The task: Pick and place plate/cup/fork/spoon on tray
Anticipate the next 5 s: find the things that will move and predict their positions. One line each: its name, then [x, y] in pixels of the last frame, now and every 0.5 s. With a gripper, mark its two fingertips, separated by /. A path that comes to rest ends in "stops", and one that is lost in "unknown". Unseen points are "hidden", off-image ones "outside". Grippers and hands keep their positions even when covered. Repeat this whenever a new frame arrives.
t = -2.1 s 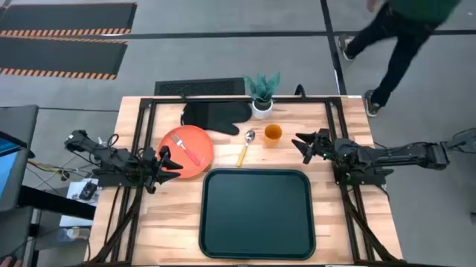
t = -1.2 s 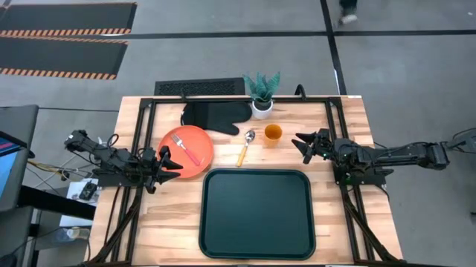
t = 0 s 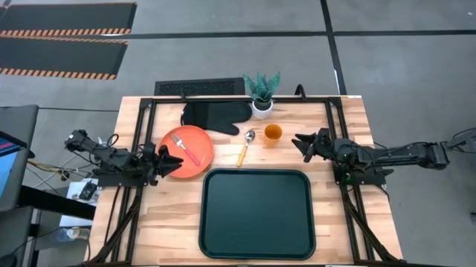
orange cup: [273, 136] [273, 136] [273, 136] [273, 136] [275, 135] [277, 133] [286, 154] [296, 174] [300, 178] stops
robot's left gripper: [183, 160]/[182, 164] [175, 141]/[173, 142] [166, 117]/[166, 121] stops
robot's right gripper: [292, 140]/[295, 136] [295, 131]/[295, 131] [294, 123]/[300, 121] [278, 125]/[287, 122] [274, 134]/[283, 131] [279, 131]/[280, 131] [287, 149]/[287, 149] [307, 170]/[308, 170] stops

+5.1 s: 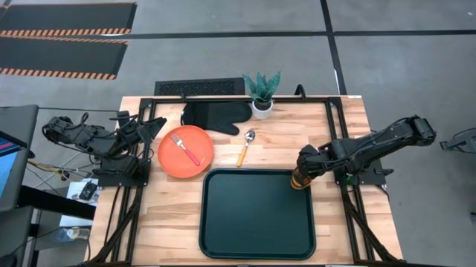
fork with pink handle: [186, 150] [186, 150] [186, 150] [186, 150] [186, 150] [186, 150] [186, 150] [186, 150] [187, 149] [194, 148] [200, 148]
robot's left gripper: [163, 118]/[167, 119] [163, 118]/[167, 119] [170, 125]/[175, 127] [167, 150]/[178, 149] [178, 148]/[189, 148] [183, 148]/[193, 147] [182, 148]/[193, 146] [184, 157]/[193, 152] [186, 154]/[189, 153] [186, 152]/[187, 151] [198, 148]/[199, 148]
robot's right gripper: [306, 173]/[308, 172] [305, 174]/[309, 171] [298, 170]/[306, 164] [297, 164]/[305, 158] [296, 162]/[304, 156] [296, 160]/[304, 154] [296, 160]/[304, 154] [296, 159]/[304, 152] [296, 158]/[303, 152] stops

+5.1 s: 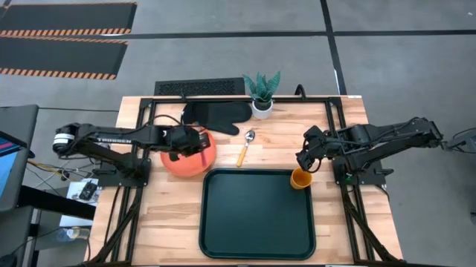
fork with pink handle: [201, 148] [211, 168] [222, 189] [233, 209] [225, 219] stops
robot's left gripper: [202, 149]/[204, 149] [225, 177]/[226, 177] [235, 205]/[237, 205] [233, 213]/[235, 213] [225, 223]/[228, 222] [226, 221]/[228, 221] [227, 223]/[230, 223] [227, 224]/[231, 224] [226, 223]/[234, 222] [238, 190]/[245, 190] [238, 134]/[245, 134]

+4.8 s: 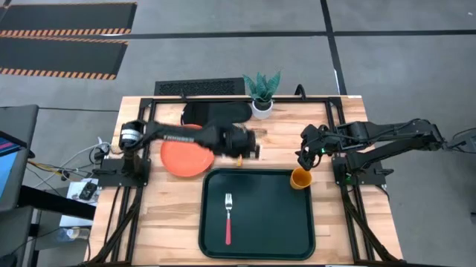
spoon with yellow handle: [245, 148] [245, 148] [245, 148] [245, 148] [245, 148] [246, 148] [246, 148] [247, 148] [247, 148] [251, 150] [257, 156]
robot's left gripper: [241, 152]/[248, 153] [245, 135]/[251, 136] [245, 144]/[250, 146] [242, 149]/[248, 151] [245, 148]/[246, 148] [251, 142]/[251, 142] [251, 136]/[258, 140] [247, 144]/[254, 148] [248, 146]/[249, 147] [253, 146]/[253, 146] [259, 142]/[259, 143]
robot's right gripper: [295, 153]/[302, 145] [295, 151]/[302, 143] [296, 144]/[303, 137] [296, 143]/[304, 136] [296, 143]/[303, 136] [296, 143]/[303, 136] [296, 143]/[304, 136] [296, 143]/[303, 136] [296, 143]/[303, 136] [295, 143]/[302, 135] [293, 142]/[300, 134]

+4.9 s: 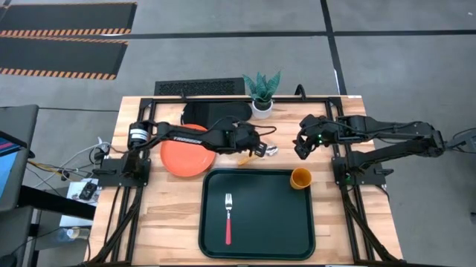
spoon with yellow handle: [257, 156] [257, 156] [257, 156] [257, 156] [257, 156] [257, 151] [256, 146] [250, 176] [223, 209] [212, 211] [215, 216]
robot's left gripper: [255, 139]/[255, 139] [266, 148]/[270, 155] [262, 151]/[265, 159] [259, 155]/[260, 158] [260, 154]/[260, 154] [261, 146]/[261, 146] [260, 142]/[260, 142] [258, 162]/[258, 162] [225, 199]/[225, 199] [214, 202]/[214, 202] [220, 208]/[220, 208]
robot's right gripper: [293, 142]/[300, 134] [294, 143]/[301, 135] [294, 143]/[301, 135] [294, 143]/[301, 135] [294, 143]/[301, 135] [294, 143]/[301, 134] [299, 137]/[306, 129] stops

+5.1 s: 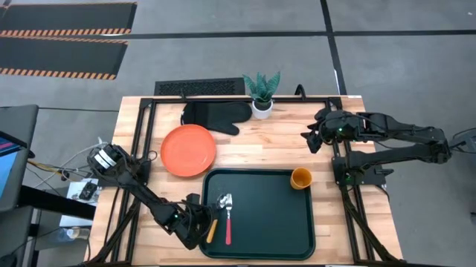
robot's left gripper: [220, 209]/[220, 209] [216, 210]/[216, 210] [217, 209]/[217, 209] [216, 210]/[218, 210] [210, 219]/[210, 219] [207, 214]/[207, 214] [212, 224]/[212, 224] [209, 227]/[209, 227] [207, 229]/[207, 229] stops

